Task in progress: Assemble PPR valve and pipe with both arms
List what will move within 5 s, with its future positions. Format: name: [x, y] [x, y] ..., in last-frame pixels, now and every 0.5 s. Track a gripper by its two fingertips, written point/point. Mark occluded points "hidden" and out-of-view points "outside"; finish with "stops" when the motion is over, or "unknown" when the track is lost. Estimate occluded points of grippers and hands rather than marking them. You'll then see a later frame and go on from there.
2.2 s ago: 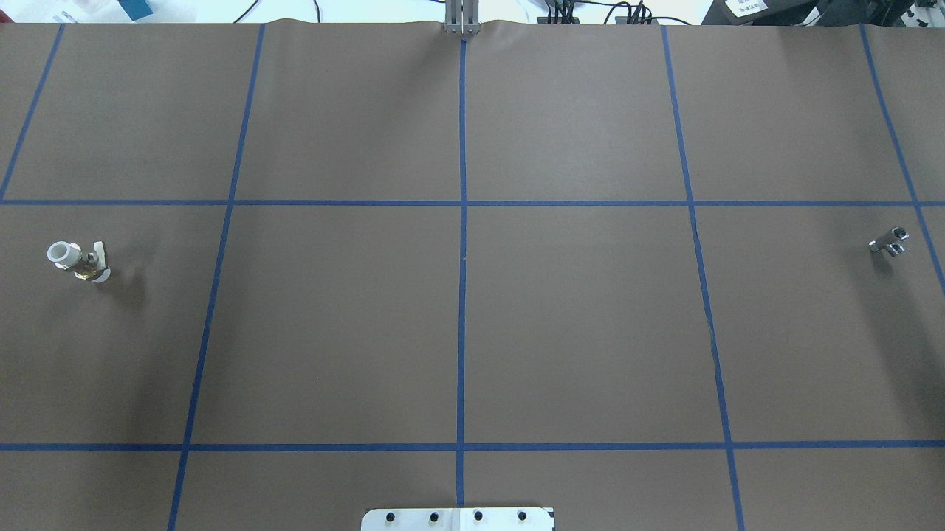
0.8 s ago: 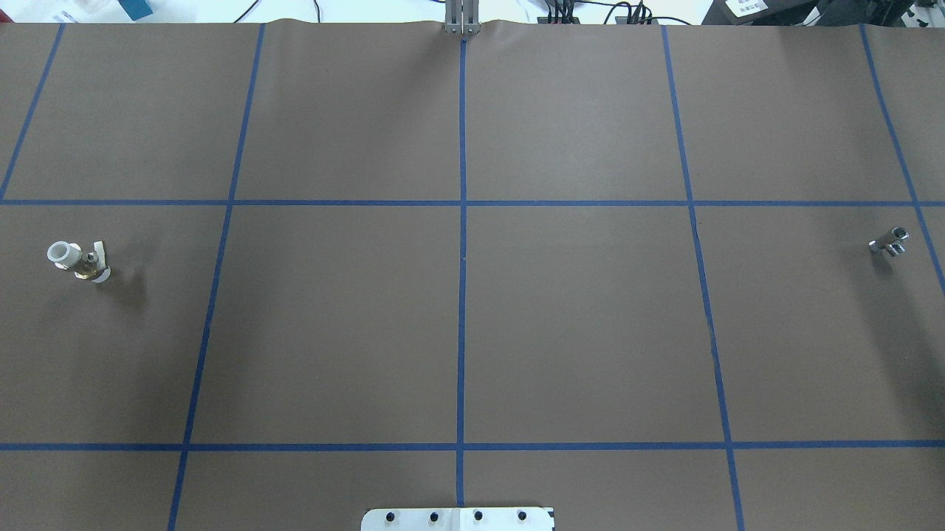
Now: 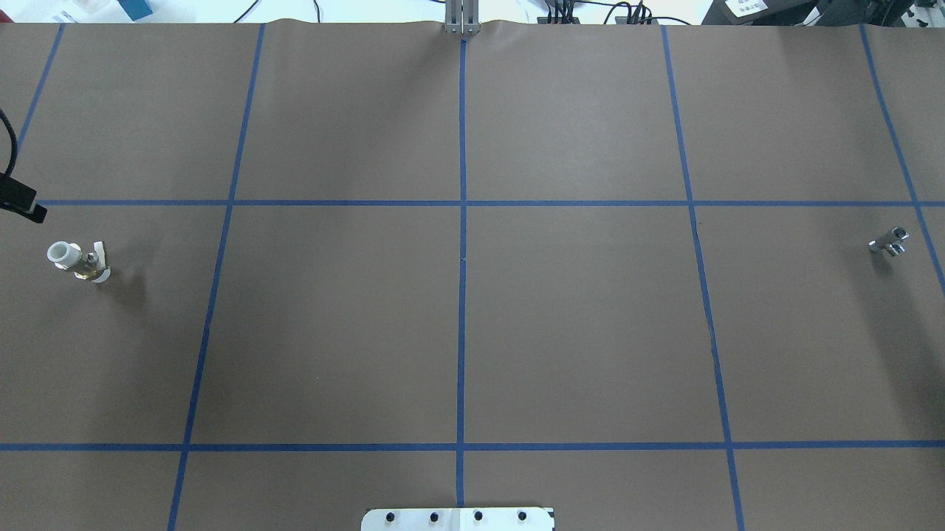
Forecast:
white PPR valve with brass body: [80, 261] [80, 261] [80, 261] [80, 261] [80, 261] [80, 261] [88, 254] [99, 246] [127, 237] [288, 218] [417, 207]
robot's left gripper: outside/[28, 219] outside/[52, 246] [12, 253]/[70, 262] [16, 256]/[73, 265] [22, 251]/[76, 261] [30, 250]/[79, 258] [38, 254]/[77, 261] [46, 258]/[74, 263] [105, 214]/[138, 219] [266, 212]/[300, 214] [398, 209]/[428, 210]

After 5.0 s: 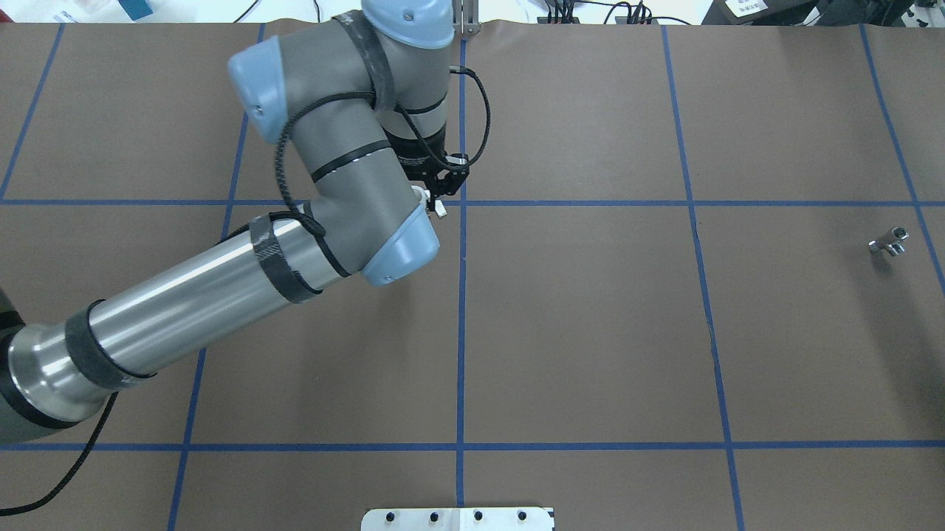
white PPR valve with brass body: [424, 207] [458, 222] [467, 230] [470, 232] [468, 235] stops
robot's left gripper: [402, 209]/[432, 210] [432, 226]/[460, 226] [445, 231]/[472, 232] [447, 234]/[475, 235] [444, 238]/[471, 239] [438, 236]/[481, 238] [435, 222]/[491, 225] [324, 170]/[383, 174] [82, 146]/[141, 162] outside/[44, 176] outside/[44, 177]
robot's right gripper: outside outside outside outside outside outside outside outside [922, 195]/outside [873, 208]/[913, 189] [862, 231]/[900, 211]

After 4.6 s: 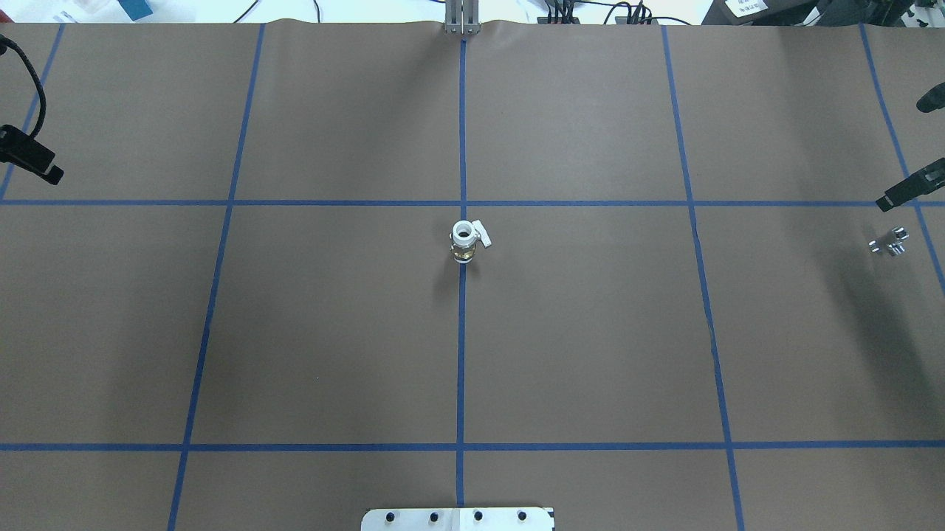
small metal pipe fitting: [889, 242] [889, 242] [889, 242] [889, 242] [889, 242] [889, 241] [895, 231] [900, 221] [882, 176] [739, 132] [557, 152]
robot's right gripper: [872, 213]/[912, 193] [857, 236]/[895, 217] [859, 252]/[894, 233] [864, 257]/[894, 241] [864, 251]/[887, 238] [868, 250]/[889, 238] [871, 252]/[891, 241] [878, 245]/[889, 239] [879, 183]/[893, 178] [731, 122]/[750, 121] [535, 166]/[554, 169]

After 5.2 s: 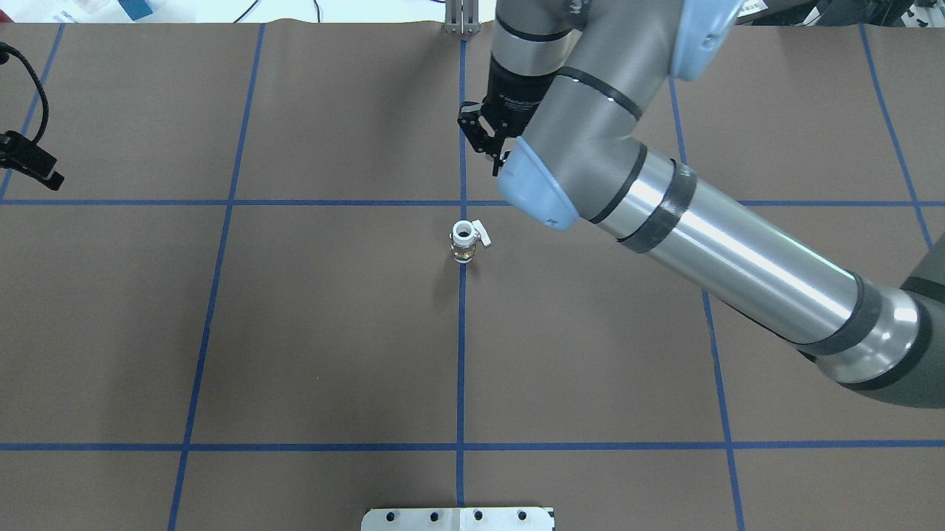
small metal pipe fitting: [501, 161] [457, 181] hidden hidden hidden hidden hidden hidden [461, 212] stops
robot's right gripper: [493, 175]/[512, 179] [447, 196]/[466, 199] [441, 210]/[459, 213] [448, 210]/[466, 213] [450, 212]/[467, 214] [453, 217]/[470, 220] [451, 222]/[468, 224] stops

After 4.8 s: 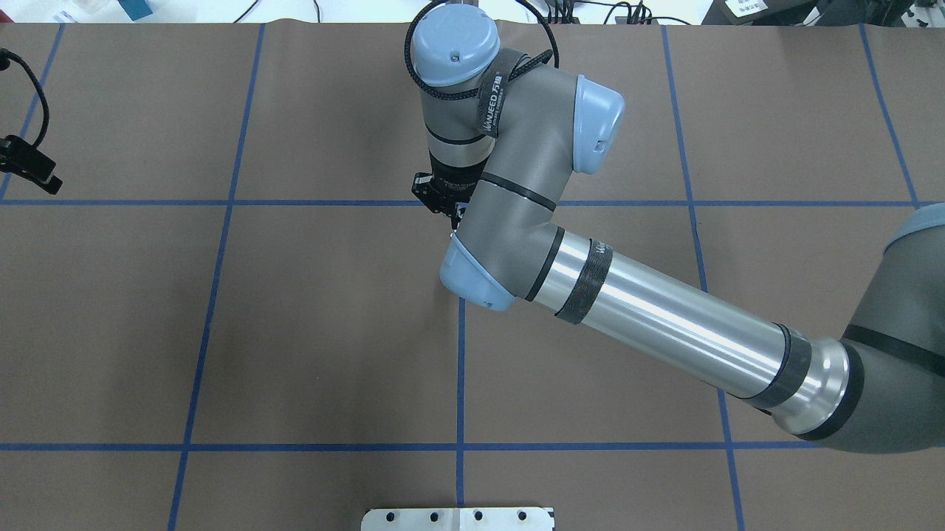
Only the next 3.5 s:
robot's right gripper: [453, 228]/[471, 230] [454, 228]/[471, 231] [450, 228]/[467, 231] [447, 227]/[464, 230] [434, 223]/[476, 229] [427, 220]/[485, 229] [432, 222]/[482, 231] [440, 225]/[471, 231]

